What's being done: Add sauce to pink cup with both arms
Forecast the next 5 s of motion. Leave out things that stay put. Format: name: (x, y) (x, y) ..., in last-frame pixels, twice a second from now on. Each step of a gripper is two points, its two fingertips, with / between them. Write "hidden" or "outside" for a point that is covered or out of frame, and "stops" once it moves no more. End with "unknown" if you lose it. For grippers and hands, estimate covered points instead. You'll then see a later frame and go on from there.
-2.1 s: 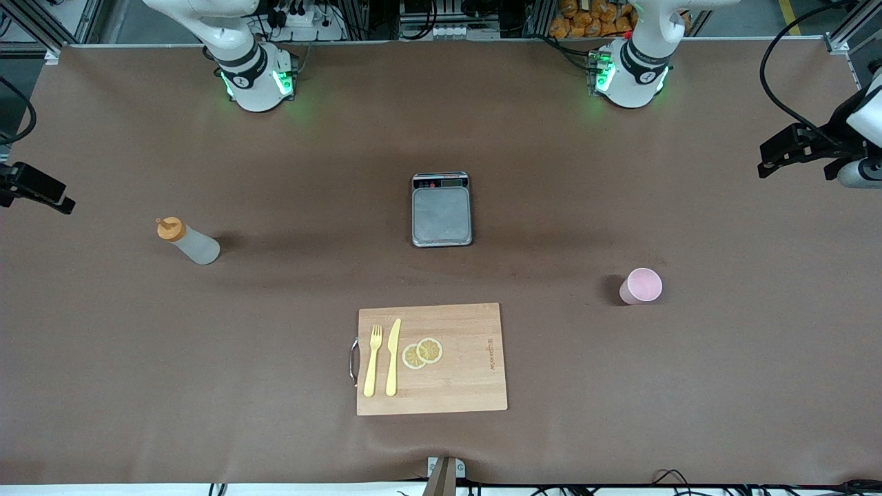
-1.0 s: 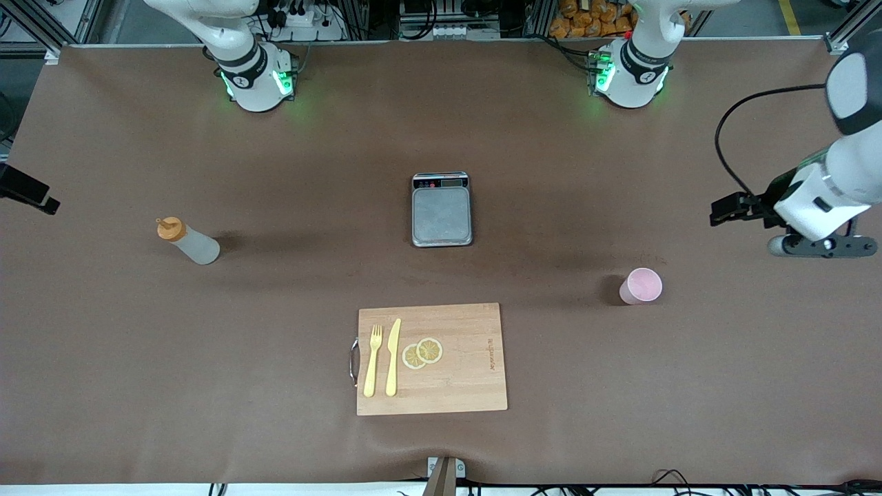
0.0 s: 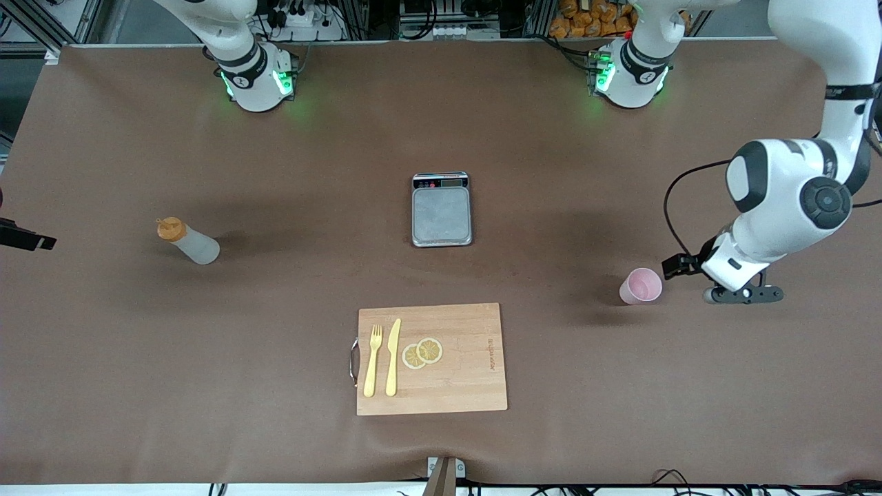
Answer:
pink cup: (641, 287) (641, 287) (641, 287) (638, 287) (577, 270) (492, 228) (448, 208) (438, 211) stops
robot's left gripper: (667, 276)/(707, 276) (655, 285)/(693, 284) (652, 285)/(680, 284) (647, 285)/(652, 285) (589, 270)/(590, 270) (505, 226)/(506, 226) (461, 200)/(462, 200) (449, 202)/(450, 201) (451, 207)/(452, 207) (437, 214)/(463, 206) (455, 203)/(493, 189)
robot's right gripper: (12, 227)/(51, 244) (55, 220)/(76, 246) (99, 222)/(114, 253) (132, 224)/(143, 257) (150, 225)/(160, 257) (173, 221)/(183, 252) (183, 220)/(193, 250) (191, 220)/(200, 244) (194, 222)/(200, 239) stops

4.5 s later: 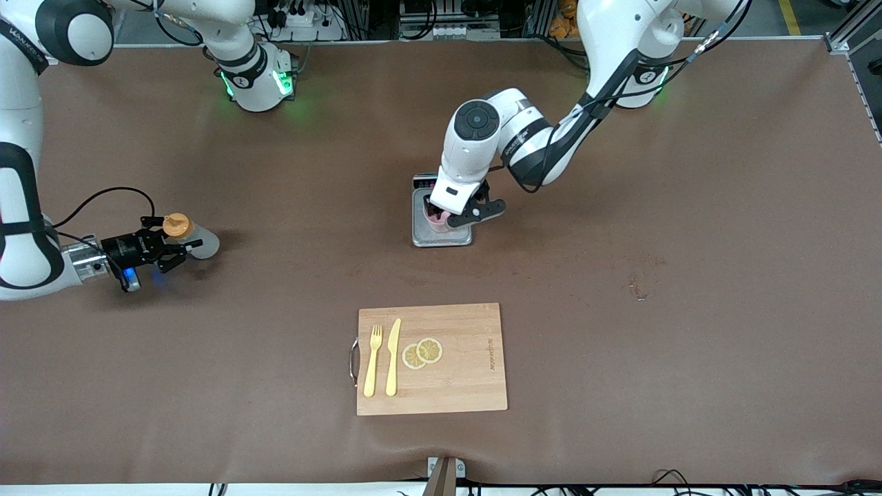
sauce bottle with orange cap: (193, 237) (201, 236) (209, 234) (248, 229) (295, 220) (318, 212) (338, 205) (353, 204) (367, 206) (360, 214) (313, 209)
robot's left gripper: (437, 214)/(463, 206) (453, 203)/(492, 189) (538, 227)/(582, 212) (606, 241)/(656, 233) (652, 224)/(708, 222) (715, 207)/(773, 208) (730, 196)/(789, 197) (734, 185)/(793, 186) stops
robot's right gripper: (195, 225)/(201, 241) (196, 226)/(203, 242) (212, 222)/(220, 239) (248, 216)/(256, 233) (292, 206)/(296, 223) (315, 195)/(318, 212) (329, 188)/(329, 206) (347, 184)/(345, 201) (356, 192)/(353, 207) (349, 199)/(348, 215) (311, 196)/(314, 212)

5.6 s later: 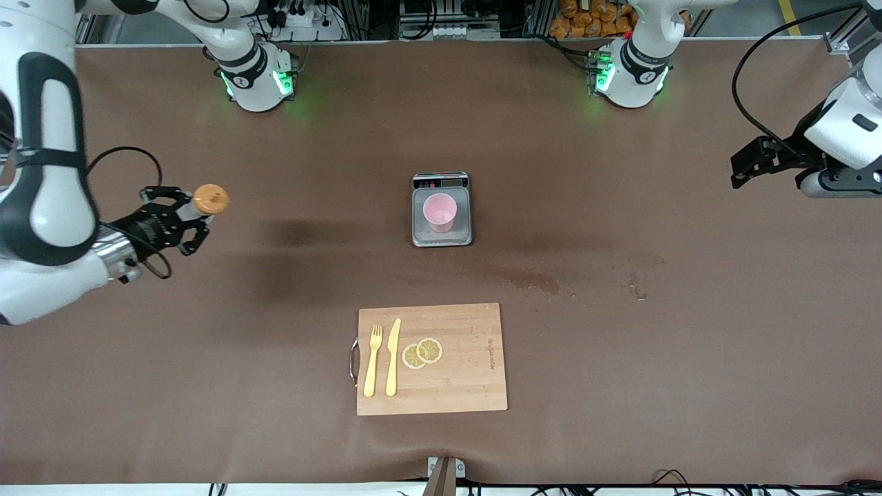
sauce bottle with orange cap: (201, 205) (189, 214) (176, 223) (180, 228) stops
robot's right gripper: (206, 193)/(216, 208) (162, 194)/(173, 207) (178, 213)/(186, 225) (183, 218)/(190, 230) (179, 217)/(190, 236) (150, 209)/(168, 239) (117, 202)/(140, 239) (94, 184)/(123, 222) (51, 174)/(92, 203) (37, 179)/(81, 198) (47, 157)/(92, 171)

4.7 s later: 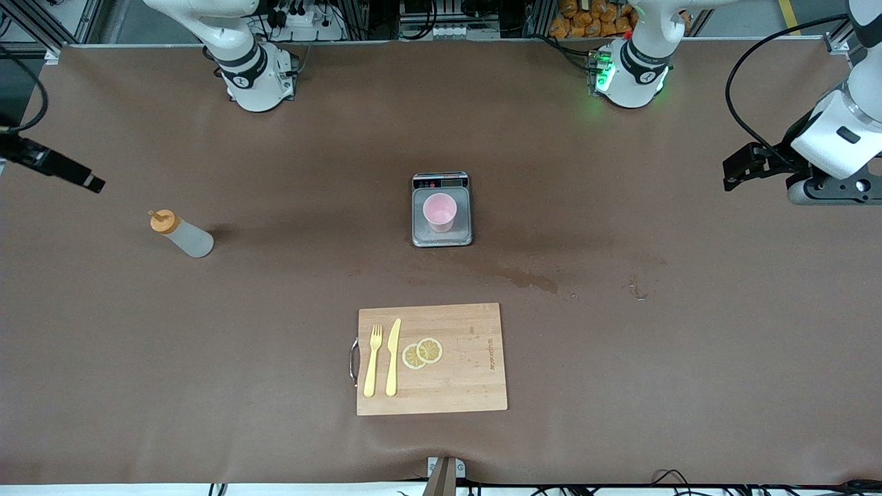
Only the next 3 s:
robot's left gripper: (728, 186)/(785, 187) (728, 187)/(785, 187) (729, 187)/(786, 187) (729, 187)/(786, 187) (727, 189)/(784, 189) (742, 184)/(800, 184) (754, 178)/(814, 176)
robot's right gripper: (58, 170)/(101, 186) (39, 152)/(87, 166) (36, 187)/(90, 202) (29, 187)/(84, 202) stops

